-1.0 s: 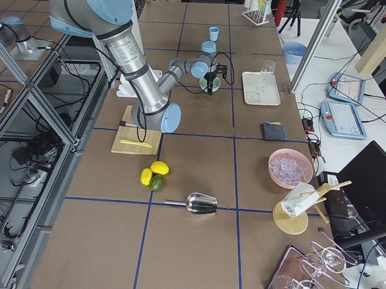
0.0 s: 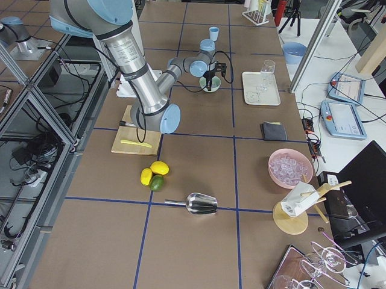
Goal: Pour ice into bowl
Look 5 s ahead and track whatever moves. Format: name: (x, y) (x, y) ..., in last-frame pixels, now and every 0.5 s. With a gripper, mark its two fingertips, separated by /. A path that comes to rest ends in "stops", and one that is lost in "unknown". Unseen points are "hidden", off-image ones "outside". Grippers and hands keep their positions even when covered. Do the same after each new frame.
small light green bowl: (210, 84) (212, 85) (215, 86) (212, 101) (207, 122) (206, 136) hidden hidden hidden hidden (206, 138)
robot's right gripper: (209, 90)/(209, 91) (210, 85)/(210, 86) (215, 87)/(215, 88) (214, 112)/(214, 113) (206, 135)/(206, 135) (206, 146)/(206, 146) (208, 146)/(208, 149) (214, 144)/(216, 156) (218, 163)/(223, 181) (199, 194)/(199, 215) (195, 196)/(194, 218)

